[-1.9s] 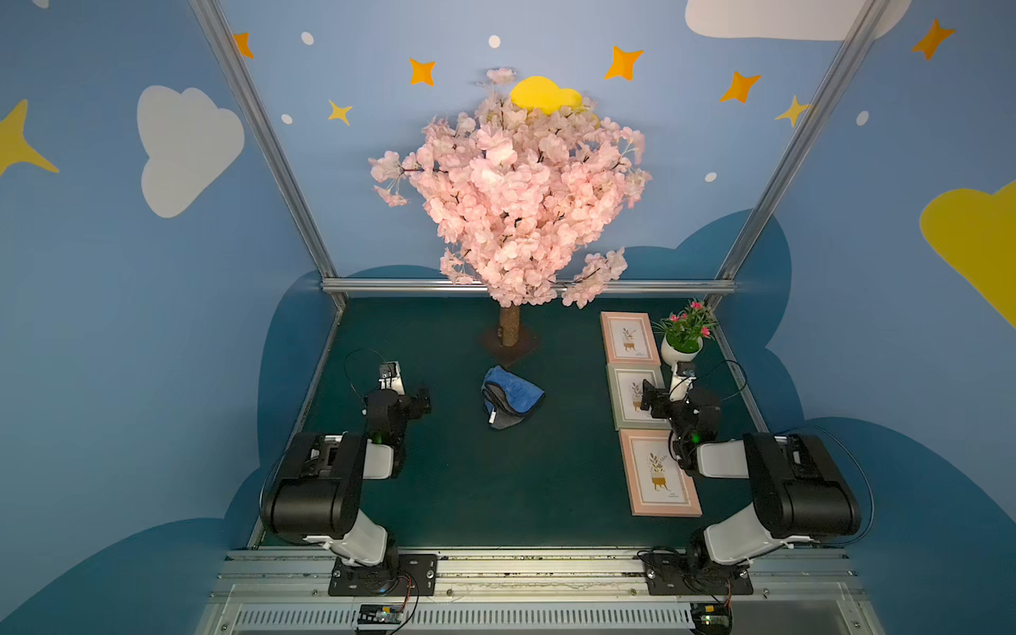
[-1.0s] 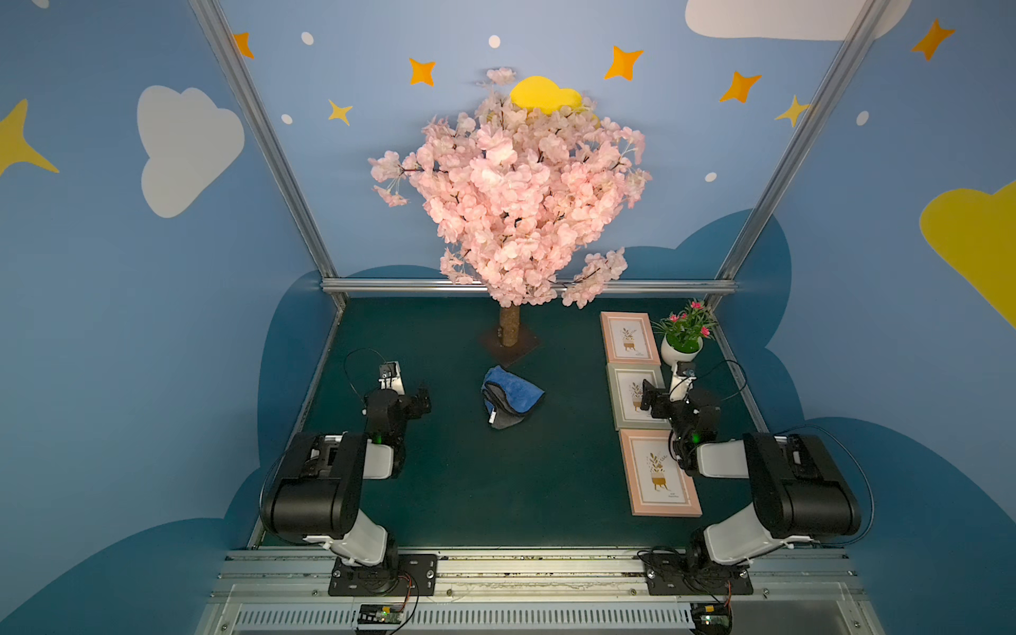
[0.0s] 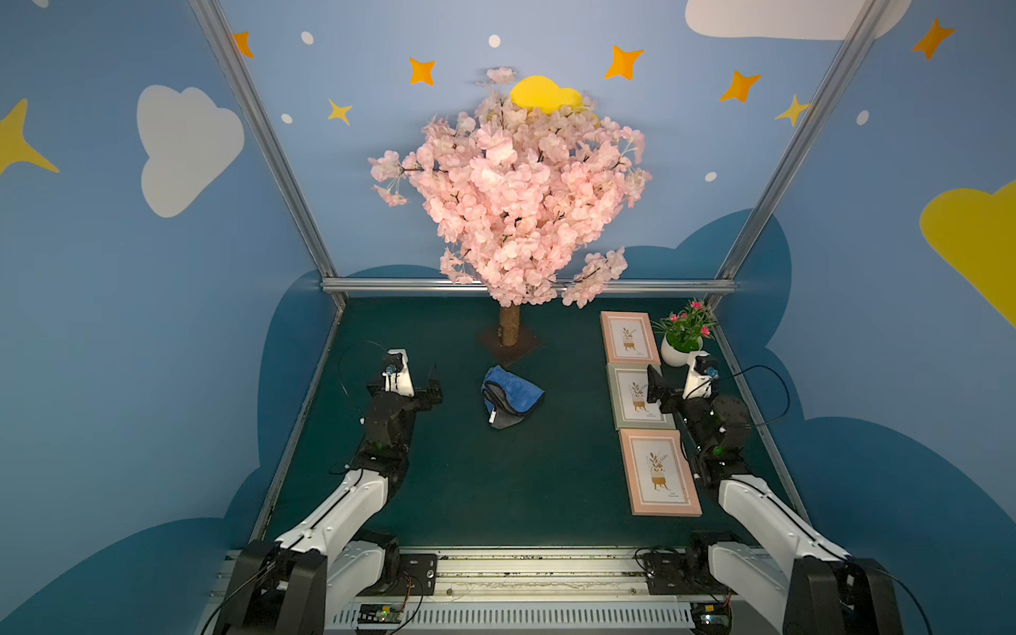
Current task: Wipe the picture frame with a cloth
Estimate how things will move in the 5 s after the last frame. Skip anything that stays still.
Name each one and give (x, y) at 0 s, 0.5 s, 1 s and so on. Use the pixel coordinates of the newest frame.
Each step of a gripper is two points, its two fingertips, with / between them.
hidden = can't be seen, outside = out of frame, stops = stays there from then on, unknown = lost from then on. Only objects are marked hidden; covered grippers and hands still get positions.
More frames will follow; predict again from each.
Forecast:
blue and grey cloth: (510, 397) (510, 397) (510, 397) (510, 397) (510, 397) (510, 398) (518, 407) (541, 421) (564, 405) (633, 422) (643, 474)
left gripper: (438, 379)/(430, 379) (422, 398)/(416, 394) (451, 433)/(446, 424) (457, 430)/(454, 419) stops
right gripper: (648, 371)/(654, 368) (660, 391)/(667, 381) (600, 397)/(605, 383) (527, 406)/(529, 391) (495, 405)/(494, 389) (504, 409)/(501, 398) (519, 415)/(516, 407) (544, 427)/(541, 419) (564, 413)/(562, 405) (632, 435)/(630, 427) (641, 484)/(639, 476)

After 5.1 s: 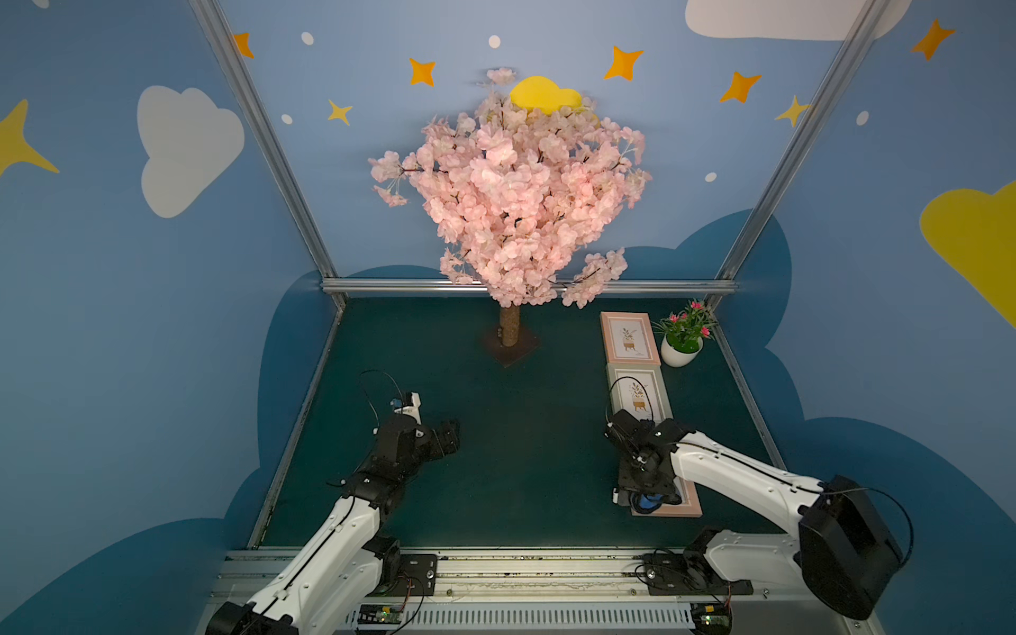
blue and grey cloth: (645, 484) (605, 483) (629, 464) (655, 481) (640, 487) (592, 478) (545, 447) (570, 424) (591, 455) (584, 464) (576, 460)
pink picture frame: (659, 471) (660, 473) (660, 473) (660, 473) (646, 477) (602, 471) (559, 456) (551, 452) stops
left gripper: (459, 432)/(457, 421) (459, 432)/(457, 421) (459, 432)/(457, 421) (459, 430)/(456, 419) (459, 431)/(457, 420) (464, 437)/(461, 426) (489, 457)/(486, 446) (516, 465)/(514, 453) (530, 458)/(528, 446) stops
right gripper: (643, 494)/(641, 486) (605, 491)/(603, 483) (632, 470)/(630, 462) (657, 484)/(654, 477) (643, 490)/(640, 482) (596, 482)/(593, 474) (550, 449)/(547, 441) (572, 429)/(570, 421) (591, 457)/(588, 449) (584, 465)/(581, 458) (579, 463)/(576, 456)

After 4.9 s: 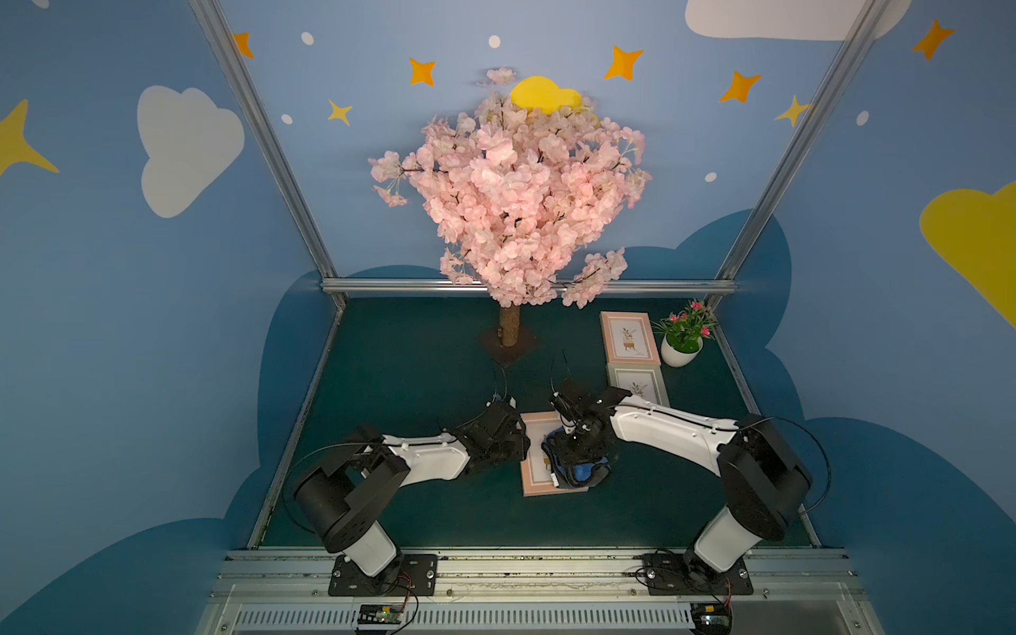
blue and grey cloth: (576, 460) (577, 456) (580, 453) (582, 448) (583, 455) (589, 469) (594, 481) (593, 479) (587, 470) (595, 482) (581, 449)
right gripper: (579, 464)/(576, 457) (577, 460)/(574, 453) (579, 454)/(576, 448) (581, 446)/(578, 439) (583, 452)/(580, 445) (589, 465)/(586, 459) (594, 476)/(590, 470) (593, 474)/(590, 468) (587, 465)/(584, 459) (595, 477)/(592, 471) (579, 444)/(576, 438)

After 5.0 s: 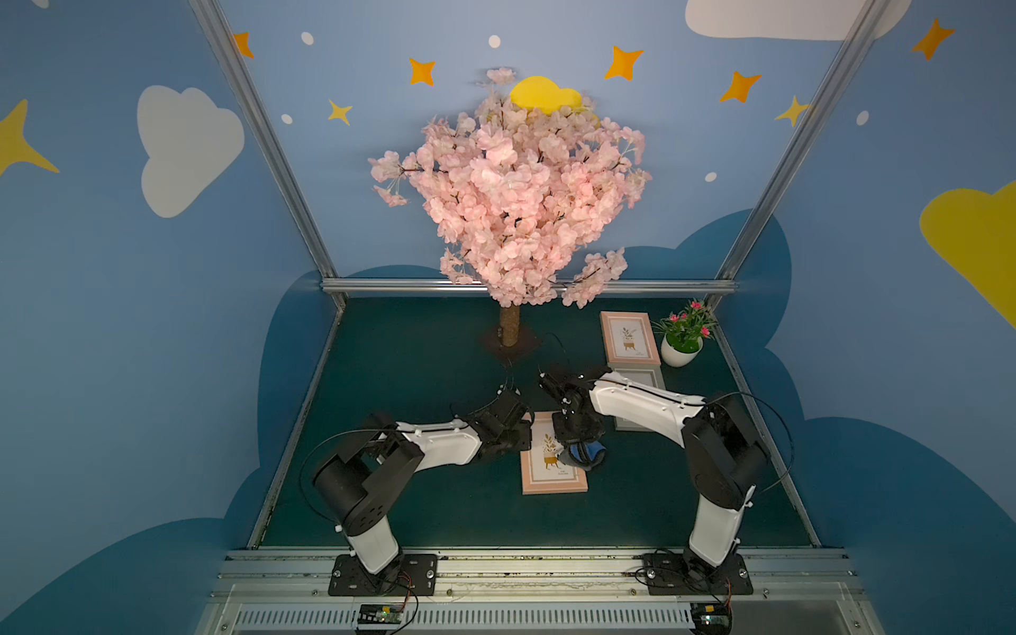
blue and grey cloth: (581, 449) (571, 444) (562, 439) (554, 435) (556, 432) (558, 430) (554, 428) (560, 428) (552, 430) (556, 428) (573, 451)
right gripper: (579, 444)/(576, 438) (571, 440)/(568, 434) (564, 435)/(560, 429) (558, 431)/(554, 425) (559, 429)/(556, 423) (561, 427)/(558, 420) (558, 426)/(555, 420) (564, 424)/(561, 418) (555, 427)/(552, 420) (559, 425)/(556, 418) (577, 448)/(573, 441)

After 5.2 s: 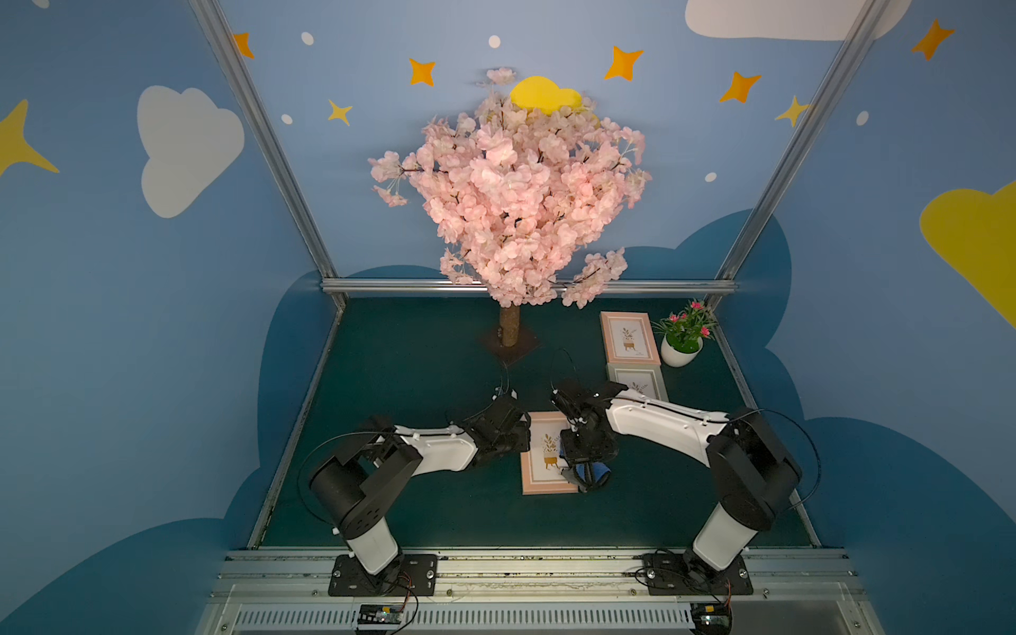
blue and grey cloth: (584, 467) (575, 448) (568, 446) (565, 457) (558, 446) (552, 437) stops
right gripper: (587, 464)/(584, 457) (577, 445)/(574, 439) (570, 442)/(567, 436) (568, 455)/(565, 449) (562, 445)/(558, 439) stops

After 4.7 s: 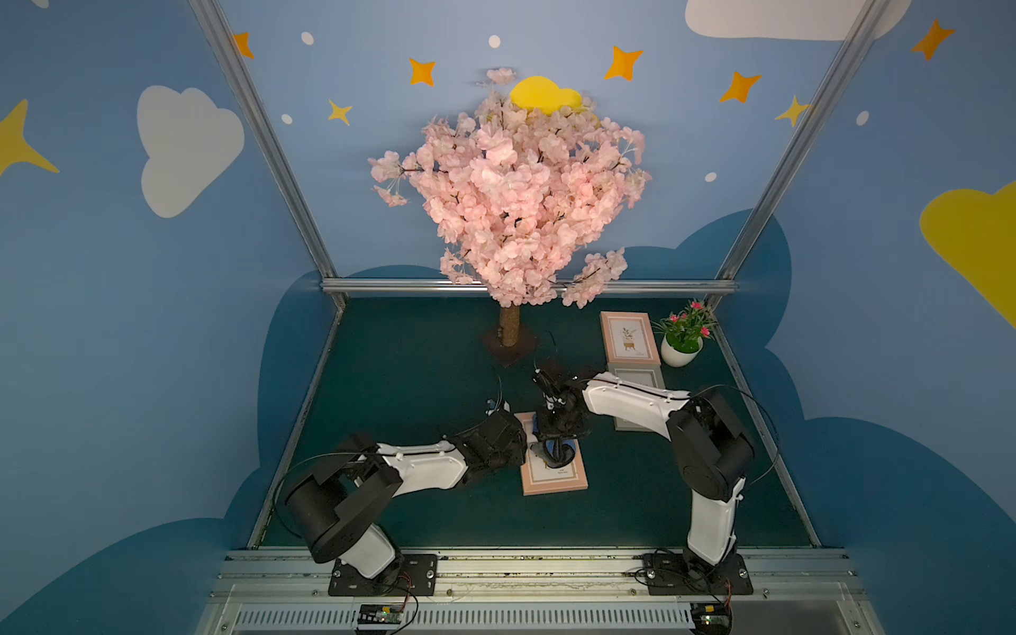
blue and grey cloth: (554, 440) (552, 439) (555, 436) (558, 447) (558, 456) (565, 458) (574, 465) (575, 471) (570, 474) (564, 477) (574, 472)
right gripper: (559, 440)/(556, 433) (557, 439)/(553, 432) (559, 436)/(556, 430) (563, 449)/(560, 443) (563, 459)/(559, 452) (569, 461)/(566, 455) (577, 467)/(574, 461) (578, 473)/(575, 467) (573, 478)/(570, 471) (568, 480)/(565, 473) (578, 475)/(574, 469)

